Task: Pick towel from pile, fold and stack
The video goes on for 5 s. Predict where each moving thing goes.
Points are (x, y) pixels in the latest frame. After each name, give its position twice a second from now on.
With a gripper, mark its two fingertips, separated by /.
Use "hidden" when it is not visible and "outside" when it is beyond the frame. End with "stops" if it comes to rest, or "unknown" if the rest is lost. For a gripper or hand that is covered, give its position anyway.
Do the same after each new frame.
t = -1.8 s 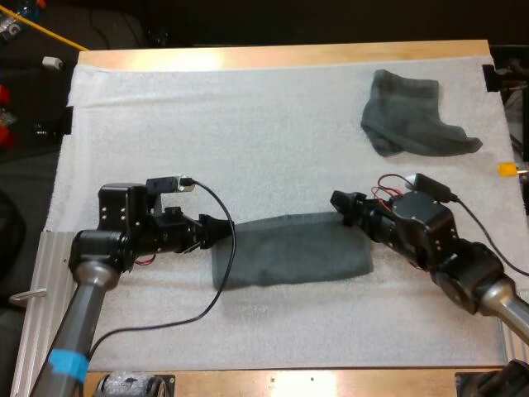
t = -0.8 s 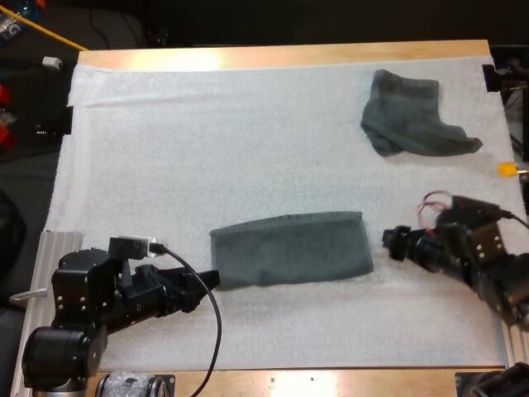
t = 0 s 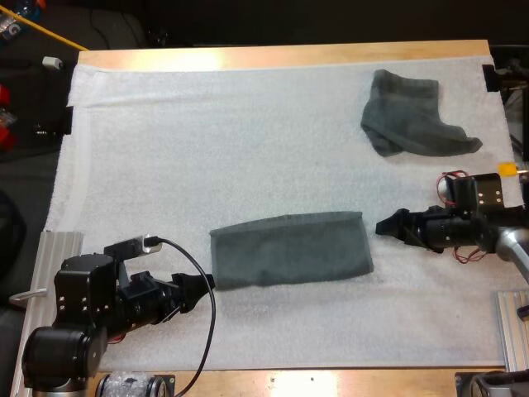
dark grey towel: (292, 251) (292, 251) (292, 251) (303, 251) (347, 255) (366, 258) (345, 259) (340, 259) (337, 260) stops
robot's left gripper: (193, 283)/(215, 272) (192, 283)/(215, 272) (191, 287)/(215, 276) (191, 286)/(215, 277) (195, 289)/(219, 283) (200, 293)/(225, 290) stops
robot's right gripper: (382, 230)/(410, 228) (367, 242)/(393, 242) (333, 244)/(357, 243) (361, 245)/(361, 245) (425, 253)/(426, 252) (420, 241)/(420, 241) (347, 246)/(348, 246) (326, 251)/(327, 251) (285, 262)/(314, 258) (276, 279)/(307, 273) (282, 263)/(315, 254)

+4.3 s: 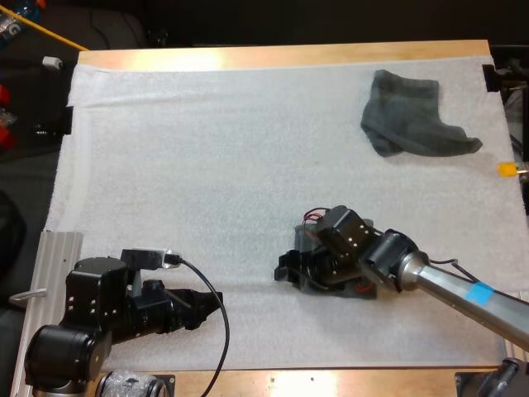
dark grey towel: (336, 260) (336, 260) (336, 260) (336, 260) (336, 260) (336, 260) (336, 260) (336, 260) (336, 260) (339, 261) (256, 245)
robot's left gripper: (200, 293)/(225, 291) (200, 293)/(225, 291) (202, 294)/(228, 294) (203, 294)/(231, 297) (212, 287)/(240, 288) (226, 262)/(253, 259) (269, 257)/(295, 253) (301, 263)/(328, 255) (314, 266)/(342, 256) (330, 274)/(344, 271) (275, 246)/(276, 246)
robot's right gripper: (278, 273)/(308, 267) (275, 278)/(305, 271) (311, 261)/(346, 247) (363, 284)/(401, 268) (391, 280)/(429, 263) (404, 279)/(446, 265) (409, 274)/(453, 261) stops

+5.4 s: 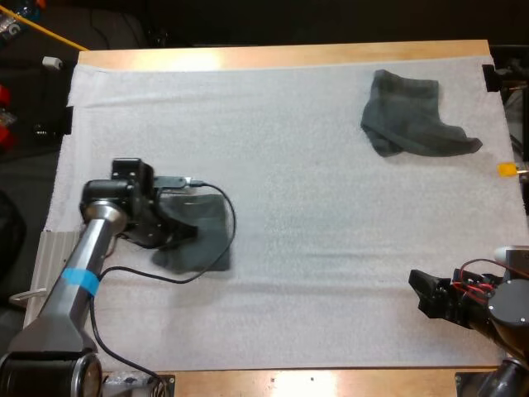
dark grey towel: (190, 233) (149, 239) (141, 241) stops
robot's left gripper: (183, 231)/(184, 230) (135, 234)/(137, 234) (109, 236)/(146, 234) (120, 241)/(156, 235) (133, 255)/(166, 247) (133, 209)/(164, 199) (140, 216)/(170, 206) (135, 180)/(166, 169) (111, 156)/(147, 147) (114, 176)/(151, 167) (126, 188)/(166, 186)
robot's right gripper: (409, 275)/(452, 262) (398, 289)/(437, 273) (394, 285)/(433, 269) (394, 285)/(433, 269) (393, 287)/(431, 270) (393, 287)/(431, 270) (393, 287)/(431, 270) (393, 287)/(431, 270) (402, 276)/(444, 259) (392, 258)/(435, 240) (435, 210)/(480, 201)

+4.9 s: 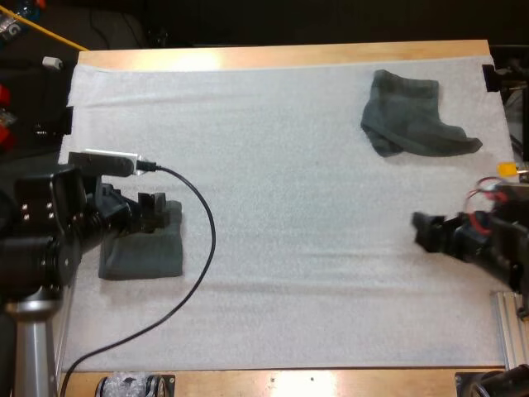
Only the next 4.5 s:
robot's left gripper: (129, 185)/(169, 183) (121, 204)/(162, 203) (103, 231)/(149, 235) (62, 290)/(118, 297) (101, 335)/(148, 343) (106, 341)/(152, 349) (115, 288)/(159, 296) (125, 279)/(166, 284) stops
robot's right gripper: (413, 220)/(456, 207) (492, 199)/outside (499, 211)/outside (511, 260)/outside (512, 308)/outside (512, 298)/outside (512, 264)/outside (493, 269)/outside stops

